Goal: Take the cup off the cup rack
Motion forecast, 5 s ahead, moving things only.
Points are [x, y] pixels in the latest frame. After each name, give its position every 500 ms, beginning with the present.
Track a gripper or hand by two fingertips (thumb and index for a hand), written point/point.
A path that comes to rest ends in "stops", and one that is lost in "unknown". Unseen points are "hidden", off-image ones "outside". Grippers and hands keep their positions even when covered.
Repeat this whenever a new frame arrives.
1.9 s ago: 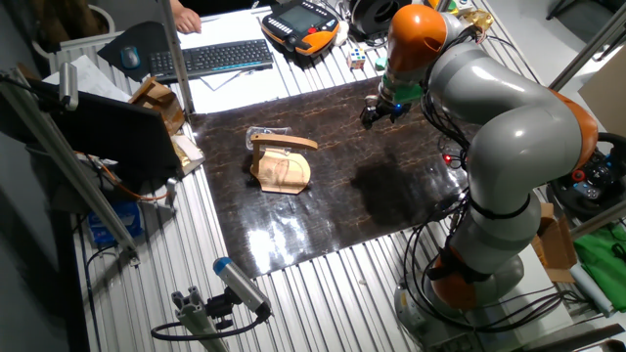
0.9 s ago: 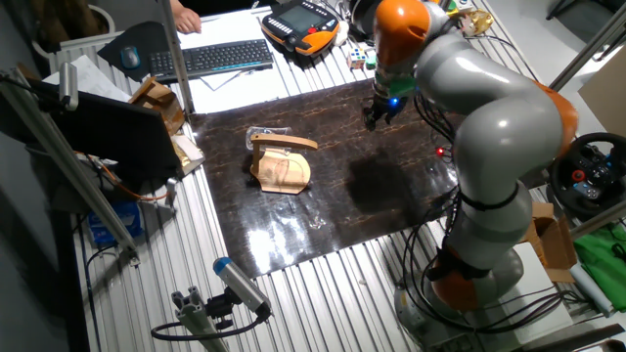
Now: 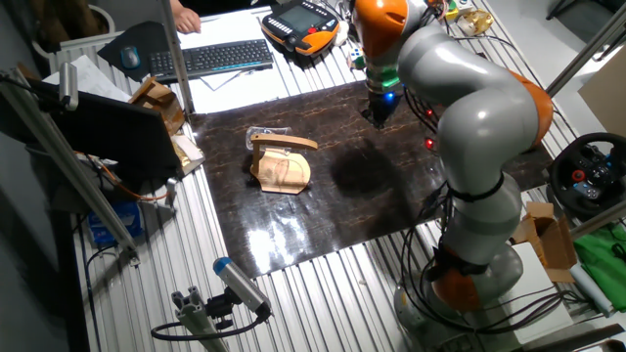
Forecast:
gripper: [377, 127]/[377, 127] [377, 127]/[377, 127] [376, 127]/[376, 127] [365, 124]/[368, 124] [340, 121]/[352, 124] [325, 125]/[336, 130] [315, 123]/[325, 130] [308, 121]/[317, 130] [303, 120]/[311, 129] [299, 119]/[306, 130] [296, 120]/[304, 130]

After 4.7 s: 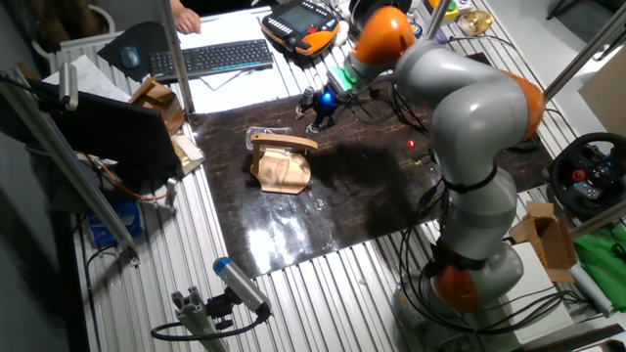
gripper: [298, 119]/[305, 130] [295, 121]/[302, 131] [290, 126]/[297, 136] [290, 126]/[297, 137] [290, 127]/[299, 136] [289, 126]/[299, 136] [279, 125]/[289, 135] [277, 126]/[286, 135] [279, 129]/[282, 133] stops

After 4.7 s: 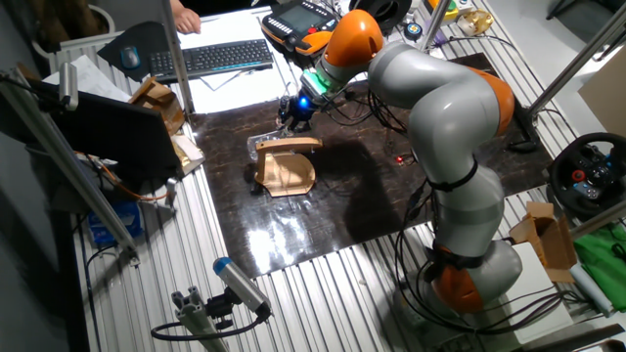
clear plastic cup: [271, 144] [272, 144] [272, 144] [272, 144] [272, 144] [272, 144] [273, 144] [274, 143] [275, 139] [283, 131] [300, 126]
gripper: [279, 130]/[281, 132] [279, 129]/[280, 131] [279, 129]/[280, 130] [278, 129]/[280, 130] [278, 128]/[280, 130] [278, 128]/[280, 130] [278, 128]/[280, 129] [279, 127]/[279, 128] [280, 124]/[281, 125] [288, 114]/[288, 115] [302, 108]/[303, 109]

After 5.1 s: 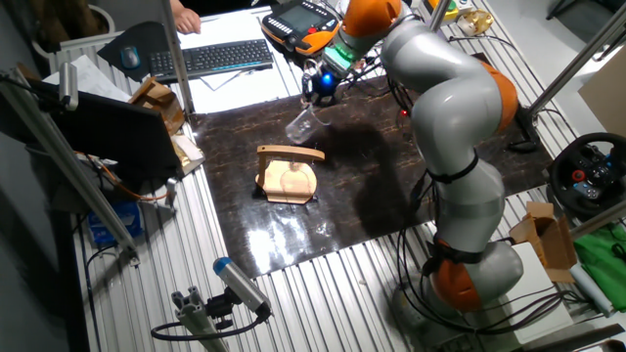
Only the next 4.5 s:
clear plastic cup: [304, 125] [327, 130] [326, 131] [325, 134] [322, 134] [319, 134] stops
human hand: [200, 24]/[198, 31] [200, 24]/[198, 31] [200, 24]/[198, 31] [200, 24]/[198, 31] [200, 24]/[198, 31] [200, 24]/[198, 31] [200, 24]/[198, 31] [203, 22]/[201, 31] [226, 26]/[224, 38] [253, 36]/[252, 50]
gripper: [305, 109]/[306, 109] [321, 113]/[322, 113] [322, 115]/[323, 115] [319, 116]/[321, 116] [317, 117]/[319, 117] [314, 116]/[316, 116] [309, 112]/[311, 112] [306, 109]/[308, 109] stops

